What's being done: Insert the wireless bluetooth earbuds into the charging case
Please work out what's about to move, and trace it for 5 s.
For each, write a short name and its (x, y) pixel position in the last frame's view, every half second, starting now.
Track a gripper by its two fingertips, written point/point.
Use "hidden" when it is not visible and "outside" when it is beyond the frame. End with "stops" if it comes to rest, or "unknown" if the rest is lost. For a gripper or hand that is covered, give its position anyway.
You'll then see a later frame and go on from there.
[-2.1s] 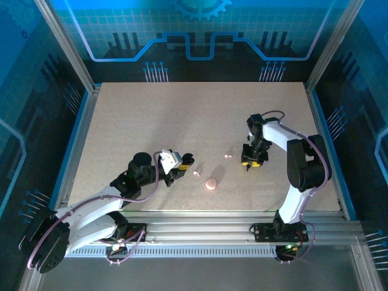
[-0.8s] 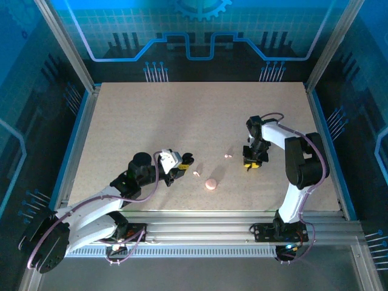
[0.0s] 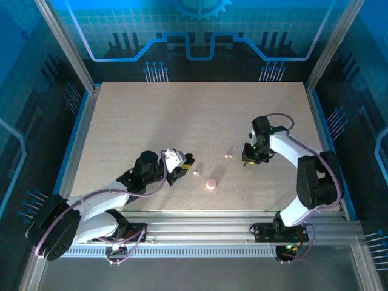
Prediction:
black charging case: (189, 159) (197, 158) (201, 156) stops
black earbud: (245, 164) (231, 157) hidden hidden hidden hidden hidden hidden hidden hidden hidden
robot's left gripper: (187, 162)/(189, 165) (195, 161)/(197, 164) (199, 159)/(201, 162) (201, 157)/(202, 160) (201, 156)/(203, 159) (202, 156)/(204, 159) (202, 156)/(204, 159) (202, 156)/(204, 159) (202, 156)/(203, 158) (201, 156)/(203, 158) (203, 158)/(204, 161)
robot's right gripper: (245, 161)/(248, 161) (232, 152)/(235, 152) (218, 148)/(221, 148) (208, 149)/(211, 148) (206, 149)/(209, 148) (206, 149)/(209, 148) (206, 150)/(210, 149) (205, 150)/(209, 149) (203, 151)/(208, 150) (202, 151)/(210, 149) (212, 146)/(220, 142)

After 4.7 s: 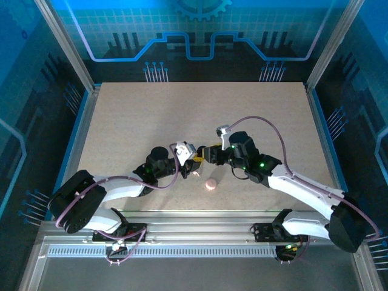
black charging case: (202, 152) (203, 156) (203, 158) (202, 159) (203, 160) (203, 161) (203, 161) (203, 162) (202, 162) (209, 158) (226, 149)
robot's left gripper: (202, 155)/(203, 158) (203, 160)/(204, 163) (201, 161)/(202, 165) (202, 162)/(203, 166) (202, 162)/(203, 166) (202, 163)/(203, 166) (202, 163)/(203, 166) (202, 162)/(202, 166) (201, 162)/(202, 166) (199, 156)/(203, 170) (195, 149)/(202, 162)
robot's right gripper: (204, 149)/(212, 147) (212, 149)/(219, 143) (214, 168)/(219, 151) (209, 168)/(210, 152) (207, 170)/(206, 155) (212, 164)/(213, 149) (207, 167)/(206, 154) (213, 168)/(211, 156) (207, 165)/(206, 157) (208, 162)/(207, 159) (235, 145)/(236, 143)

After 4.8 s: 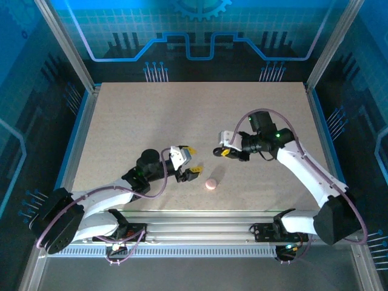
black charging case: (219, 152) (237, 146) (254, 141) (255, 143) (256, 141) (258, 141) hidden hidden hidden (258, 141) (258, 141)
robot's left gripper: (196, 152)/(202, 167) (196, 144)/(204, 156) (199, 143)/(208, 154) (201, 142)/(209, 153) (201, 141)/(209, 152) (201, 141)/(210, 151) (201, 140)/(210, 150) (185, 145)/(196, 150) (162, 176)/(174, 173) (153, 187)/(166, 183) (152, 189)/(165, 185)
robot's right gripper: (223, 152)/(223, 150) (248, 143)/(249, 141) (256, 141)/(257, 140) (257, 143)/(258, 142) (257, 142)/(260, 140) (258, 142)/(262, 138) (258, 139)/(263, 135) (242, 138)/(249, 134) (217, 167)/(227, 163) (211, 184)/(223, 180) (207, 187)/(220, 183)

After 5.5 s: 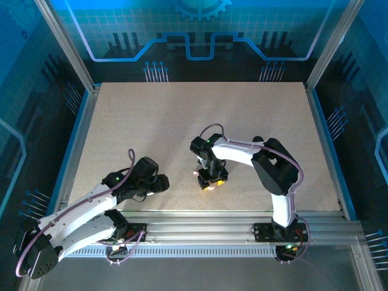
pink charging case: (211, 184) (205, 173) (199, 161) (189, 156) (181, 155) (177, 157) (172, 158) (174, 161) (186, 172) (190, 176) (191, 176)
robot's left gripper: (153, 187)/(165, 184) (157, 184)/(169, 182) (168, 170)/(176, 176) (173, 161)/(181, 170) (170, 156)/(179, 164) (168, 153)/(175, 159) (168, 154)/(172, 157) (172, 161)/(175, 163) (184, 172)/(186, 176) (189, 177)/(190, 180) (189, 177)/(191, 181)
robot's right gripper: (207, 188)/(218, 184) (208, 185)/(218, 182) (198, 161)/(205, 164) (186, 155)/(191, 159) (173, 154)/(179, 158) (168, 154)/(173, 158) (166, 155)/(171, 159) (178, 150)/(188, 151) (198, 163)/(202, 150) (201, 177)/(199, 164) (196, 181)/(192, 170)

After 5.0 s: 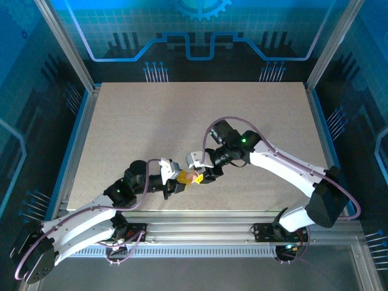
pink charging case: (191, 176) (190, 175) (192, 174) (190, 173) (189, 173) (189, 173) (188, 173) (188, 172) (188, 172) (188, 171) (182, 166)
robot's left gripper: (189, 177)/(191, 181) (190, 176)/(191, 180) (188, 172)/(192, 183) (188, 171)/(192, 182) (189, 172)/(191, 180) (189, 173)/(191, 180) (190, 174)/(191, 179) (189, 174)/(190, 178) (189, 173)/(190, 177) (189, 174)/(190, 178) (181, 167)/(183, 170)
robot's right gripper: (196, 181)/(192, 170) (193, 179)/(191, 173) (194, 174)/(194, 172) (193, 174)/(192, 171) (192, 174)/(191, 172) (192, 174)/(191, 172) (192, 174)/(191, 172) (192, 175)/(189, 167) (191, 173)/(189, 164) (192, 162)/(190, 154) (196, 153)/(197, 145)

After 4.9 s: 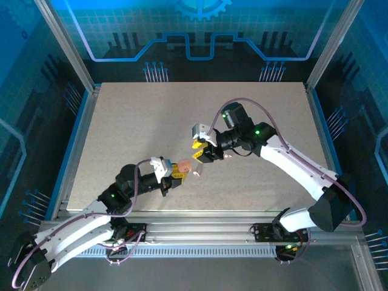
pink charging case: (184, 167) (172, 163) (170, 163) (167, 163) (166, 163) (167, 163) (170, 164) (178, 162) (184, 162) (190, 161) (196, 162)
pink earbud: (196, 173) (196, 173) (196, 173) (196, 173) (196, 174) (196, 174) hidden hidden hidden hidden (211, 160)
robot's left gripper: (185, 169)/(186, 173) (173, 165)/(176, 168) (167, 165)/(170, 167) (167, 165)/(170, 168) (167, 165)/(170, 168) (167, 165)/(170, 168) (169, 167)/(172, 170) (177, 166)/(180, 168) (185, 165)/(187, 167) (189, 165)/(191, 167) (195, 165)/(197, 168)
robot's right gripper: (194, 157)/(194, 148) (203, 153)/(209, 147) (194, 163)/(201, 158) (193, 174)/(199, 169) (195, 175)/(200, 171) (196, 172)/(199, 170) (200, 172)/(203, 169) (208, 167)/(212, 166) (212, 163)/(215, 162) (214, 156)/(218, 156) (211, 155)/(214, 153)

